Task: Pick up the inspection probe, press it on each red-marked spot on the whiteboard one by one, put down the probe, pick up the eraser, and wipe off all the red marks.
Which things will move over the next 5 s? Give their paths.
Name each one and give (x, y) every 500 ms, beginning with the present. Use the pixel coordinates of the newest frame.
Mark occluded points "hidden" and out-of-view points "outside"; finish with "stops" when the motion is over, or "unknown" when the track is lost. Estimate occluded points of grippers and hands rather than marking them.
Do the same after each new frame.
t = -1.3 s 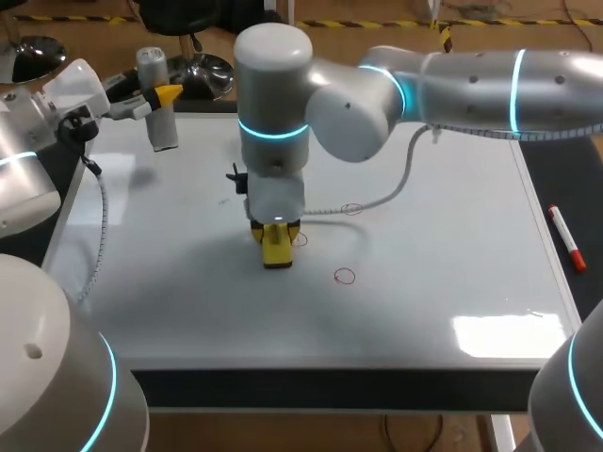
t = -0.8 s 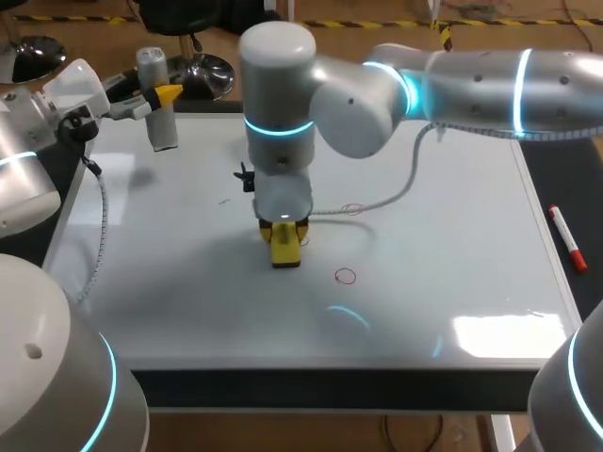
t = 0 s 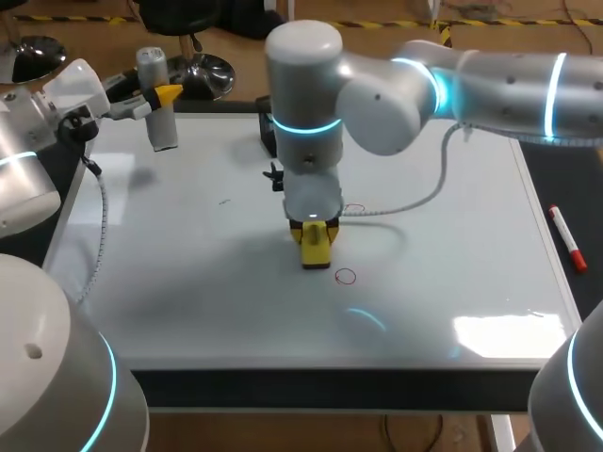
grey cylindrical inspection probe: (157, 99) (157, 99) (157, 99) (157, 99) (157, 99) (157, 99) (157, 99) (160, 98) (165, 97) (171, 96) (204, 106)
yellow whiteboard eraser: (315, 242) (330, 218) (344, 194) (366, 172) (416, 162) (461, 155) (488, 150) (497, 145) (496, 143) stops
robot's left gripper: (164, 77) (164, 77) (164, 77) (164, 77) (164, 77) (164, 77) (164, 77) (164, 77) (164, 77) (168, 72) (206, 84)
robot's right gripper: (317, 238) (311, 218) (332, 185) (366, 166) (423, 155) (464, 156) (496, 149) (499, 141) stops

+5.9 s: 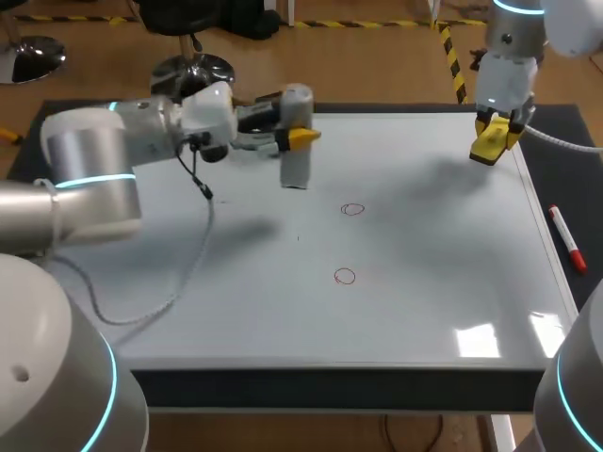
grey cylindrical inspection probe: (296, 137) (321, 148) (346, 159) (353, 162) (354, 164) (352, 164) (350, 160) (343, 147) (310, 130) (256, 121) (214, 120)
robot's left gripper: (308, 116) (342, 135) (362, 142) (367, 145) (368, 147) (362, 150) (362, 151) (358, 129) (321, 112) (264, 102) (215, 100)

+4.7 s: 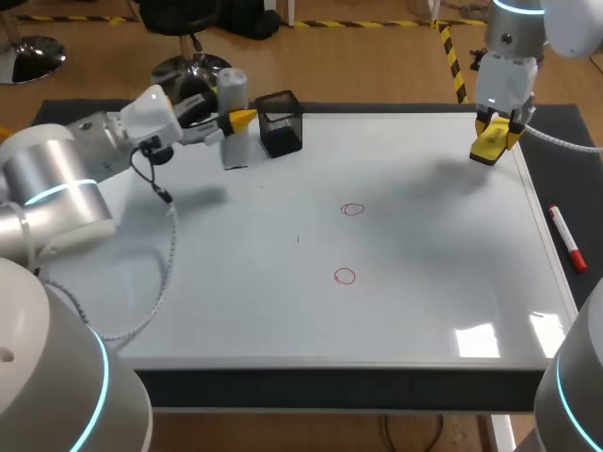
grey cylindrical inspection probe: (234, 119) (201, 121) (199, 122) stops
yellow whiteboard eraser: (494, 140) (494, 140) (490, 141) (486, 142) (468, 149) (431, 163) (393, 178) (369, 189) (348, 200) (345, 204) (345, 208)
robot's left gripper: (241, 99) (206, 101) (201, 103) stops
robot's right gripper: (497, 140) (497, 140) (497, 140) (497, 140) (474, 143) (434, 148) (392, 173) (366, 184) (347, 196) (341, 204) (345, 205)

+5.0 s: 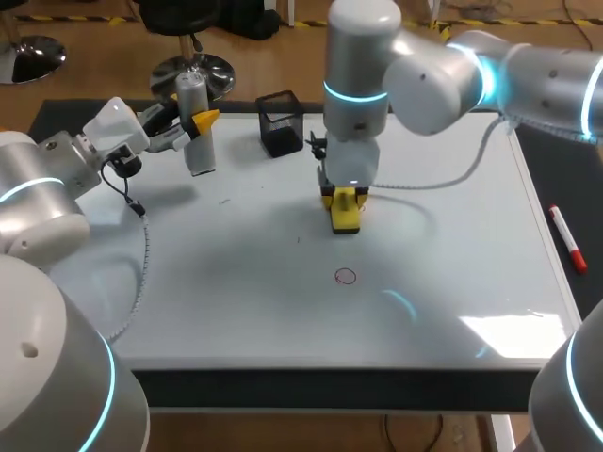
grey cylindrical inspection probe: (196, 123) (196, 123) (196, 123) (196, 123) (196, 123) (196, 123) (196, 123) (196, 123) (196, 123) (199, 125) (220, 136)
yellow whiteboard eraser: (345, 208) (361, 210) (382, 210) (387, 201) (404, 181) (435, 155) (466, 142) (480, 138) stops
robot's left gripper: (200, 103) (200, 103) (200, 103) (200, 103) (200, 103) (200, 103) (200, 103) (200, 103) (200, 103) (200, 103) (223, 116)
robot's right gripper: (345, 205) (362, 208) (383, 207) (385, 205) (403, 176) (434, 151) (471, 141) (482, 137) stops

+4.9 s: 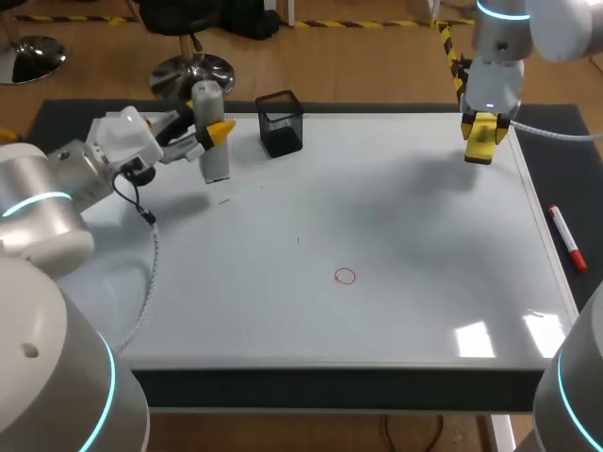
grey cylindrical inspection probe: (211, 132) (254, 153) (302, 177) (327, 204) (345, 228) (352, 235) (358, 236) (356, 239) (355, 240) stops
robot's left gripper: (216, 111) (260, 132) (314, 157) (345, 195) (356, 211) (364, 219) (373, 220) (371, 224) (369, 226) (367, 228) (365, 230)

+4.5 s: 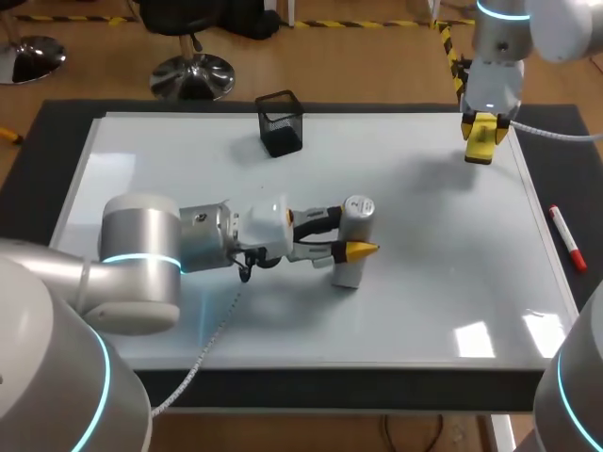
grey cylindrical inspection probe: (353, 242) (353, 243) (353, 243) (352, 244) (340, 221) (305, 192) (260, 167) (223, 148) (202, 139) (198, 137) (198, 137)
robot's left gripper: (367, 228) (365, 230) (363, 232) (365, 229) (357, 208) (318, 174) (266, 146) (225, 126) (204, 117) stops

